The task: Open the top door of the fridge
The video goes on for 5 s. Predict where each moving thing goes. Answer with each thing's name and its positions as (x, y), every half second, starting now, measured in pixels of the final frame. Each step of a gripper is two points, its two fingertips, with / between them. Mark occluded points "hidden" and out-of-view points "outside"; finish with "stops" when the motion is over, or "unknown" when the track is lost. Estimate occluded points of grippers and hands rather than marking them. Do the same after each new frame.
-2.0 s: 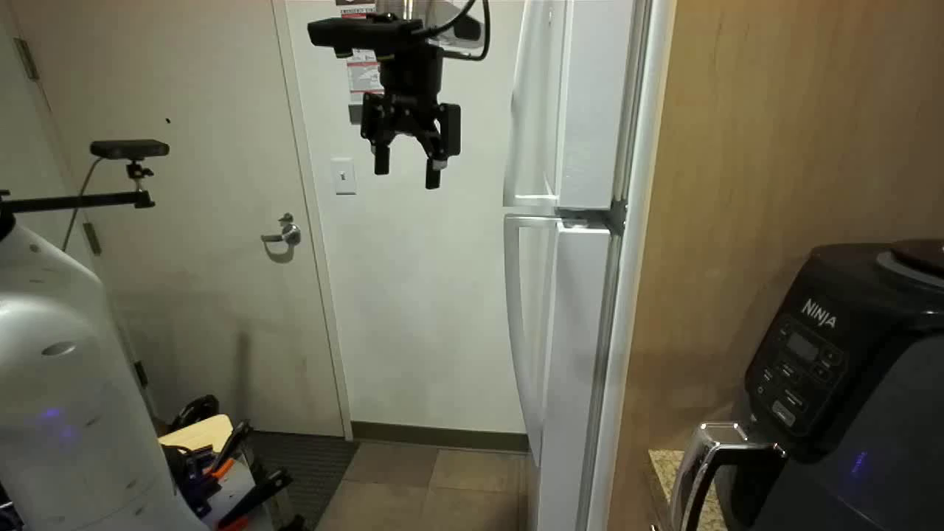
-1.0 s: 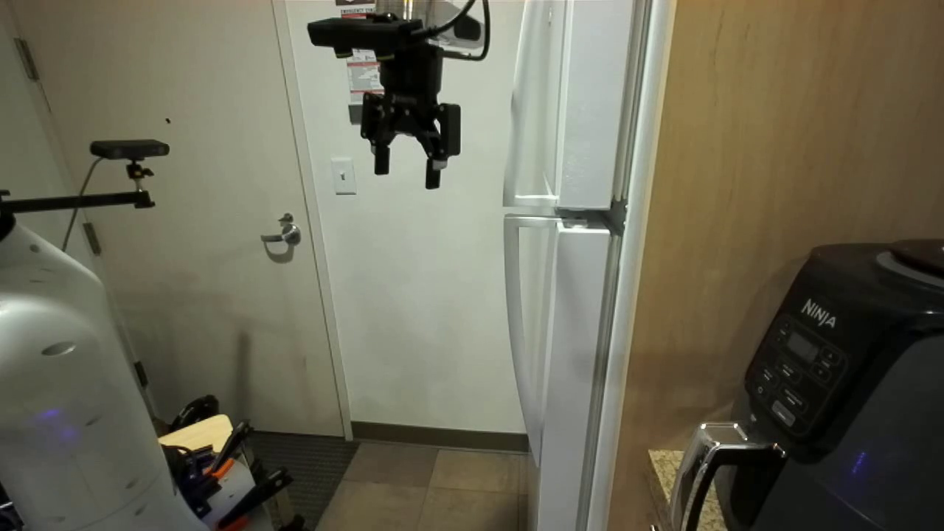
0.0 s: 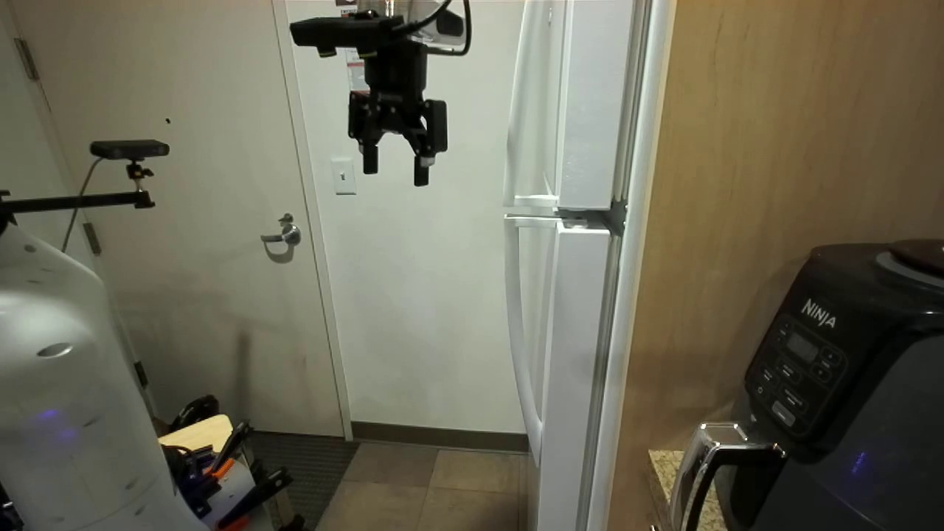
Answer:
gripper: (419, 185)/(373, 175) (422, 200)/(379, 191) (431, 233)/(392, 229) (461, 223)/(423, 226) (488, 199)/(450, 208) (498, 159)/(461, 173) (493, 157)/(457, 171) (497, 180)/(461, 190) (530, 181)/(491, 190) (541, 173)/(501, 183) (544, 161)/(503, 172)

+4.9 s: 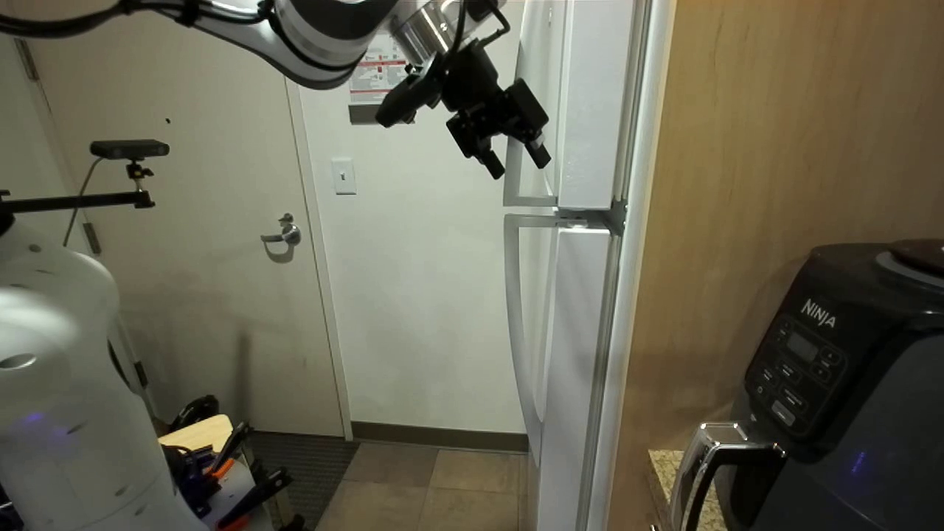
white freezer door: (571, 100) (571, 100) (571, 100) (571, 100) (571, 100) (571, 100) (571, 100) (571, 100) (571, 100) (568, 100) (549, 100)
gripper: (543, 164)/(503, 175) (541, 153)/(500, 164) (541, 153)/(500, 164) (541, 146)/(500, 158) (519, 131)/(478, 145) (505, 129)/(464, 143) (520, 145)/(478, 156) (535, 156)/(499, 165) (531, 164)/(514, 168) (528, 164)/(514, 167) (498, 164)/(485, 167)

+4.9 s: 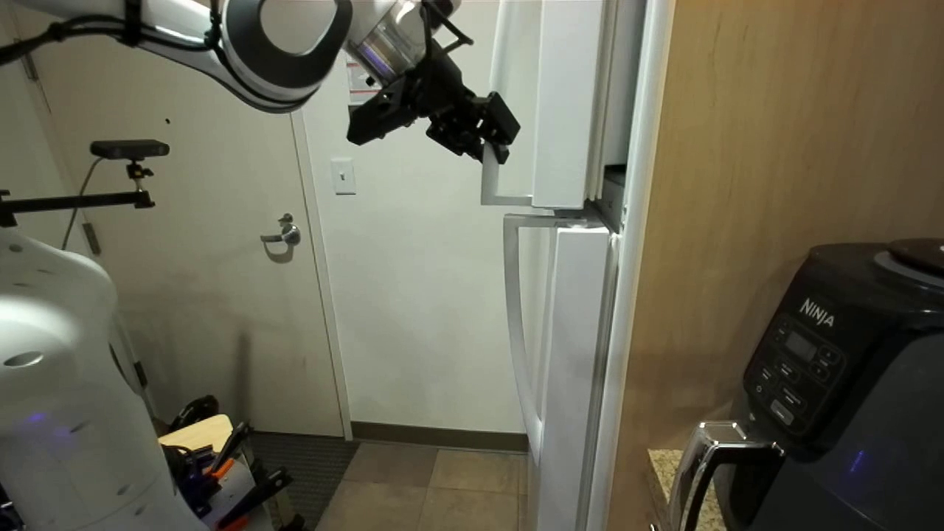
white freezer door: (556, 100) (504, 95) (510, 96) (513, 96) (516, 96) (522, 96) (530, 97) (524, 96) (514, 96) (500, 94) (488, 93)
gripper: (509, 164)/(495, 167) (438, 149)/(416, 157) (444, 149)/(416, 159) (444, 149)/(416, 159) (445, 146)/(410, 157) (449, 152)/(414, 162) (448, 153)/(412, 163) (443, 155)/(407, 163) (434, 157)/(398, 164) (416, 155)/(380, 159) (393, 141)/(355, 142)

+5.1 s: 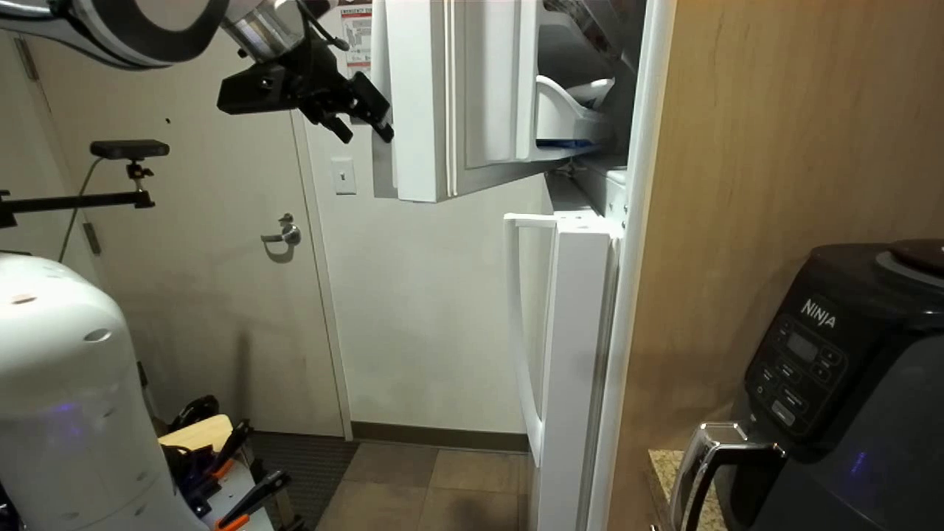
white freezer door: (487, 93) (481, 91) (485, 91) (502, 94) (511, 96) (500, 95) (486, 92) (475, 91) (466, 89) (459, 89) (452, 87)
gripper: (388, 139)/(351, 140) (338, 107)/(296, 104) (376, 94)/(337, 93) (476, 137)/(441, 137) (491, 140)/(453, 141) (473, 140)/(431, 142) (439, 146)/(397, 147) (417, 149)/(376, 150) (387, 151)/(345, 152) (363, 144)/(318, 144) (337, 125)/(291, 124)

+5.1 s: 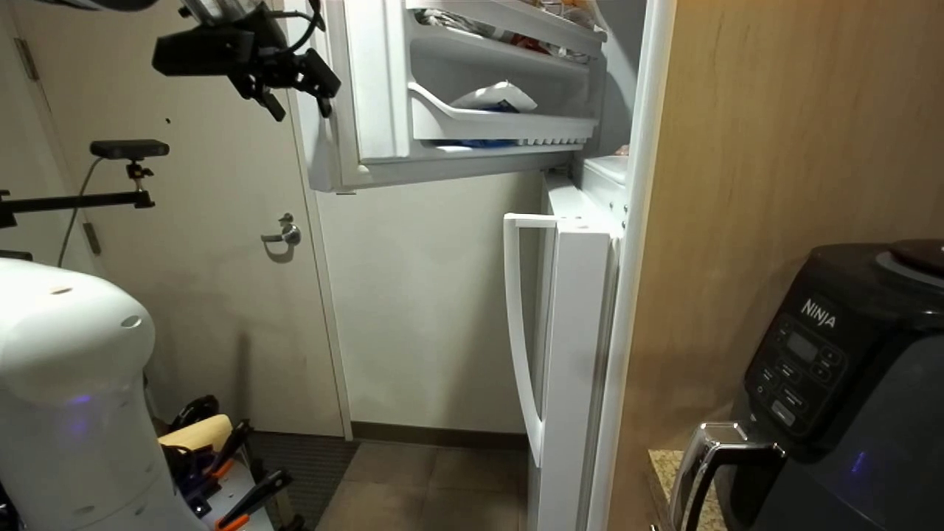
gripper: (331, 119)/(284, 118) (311, 96)/(263, 96) (303, 80)/(254, 82) (304, 82)/(254, 86) (293, 100)/(242, 105) (284, 105)/(231, 112) (284, 105)/(232, 112) (284, 105)/(232, 112) (284, 105)/(232, 112) (283, 105)/(231, 112) (270, 107)/(220, 115)

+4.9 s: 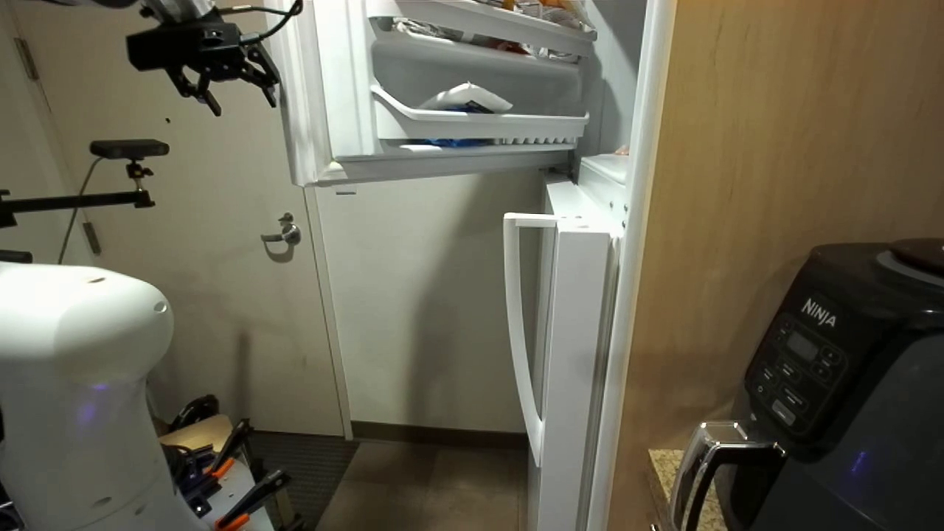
gripper: (272, 106)/(221, 114) (244, 114)/(191, 119) (231, 109)/(172, 108) (229, 93)/(166, 89) (241, 87)/(176, 79) (271, 84)/(207, 77) (301, 89)/(240, 86) (329, 94)/(272, 93) (354, 93)/(299, 100) (372, 92)/(324, 105) (361, 99)/(317, 114)

